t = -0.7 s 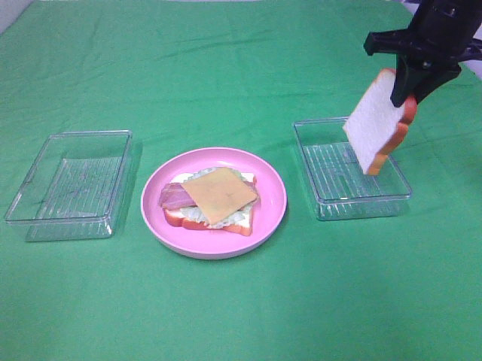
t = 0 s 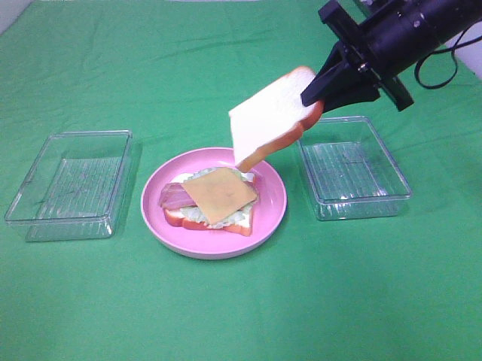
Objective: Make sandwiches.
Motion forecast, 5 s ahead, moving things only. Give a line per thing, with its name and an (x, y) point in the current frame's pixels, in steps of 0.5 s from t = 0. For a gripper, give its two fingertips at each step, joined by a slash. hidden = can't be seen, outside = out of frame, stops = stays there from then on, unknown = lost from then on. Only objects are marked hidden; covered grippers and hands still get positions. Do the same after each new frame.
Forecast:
white bread slice: (275, 117) (197, 146) (199, 176) (212, 184) stops
black robot gripper: (304, 104)/(316, 114) (222, 138)/(234, 147) (222, 168)/(234, 177) (223, 168)/(265, 185) (274, 151)/(325, 154) (359, 140)/(409, 132) (470, 196)/(480, 188) outside outside outside outside

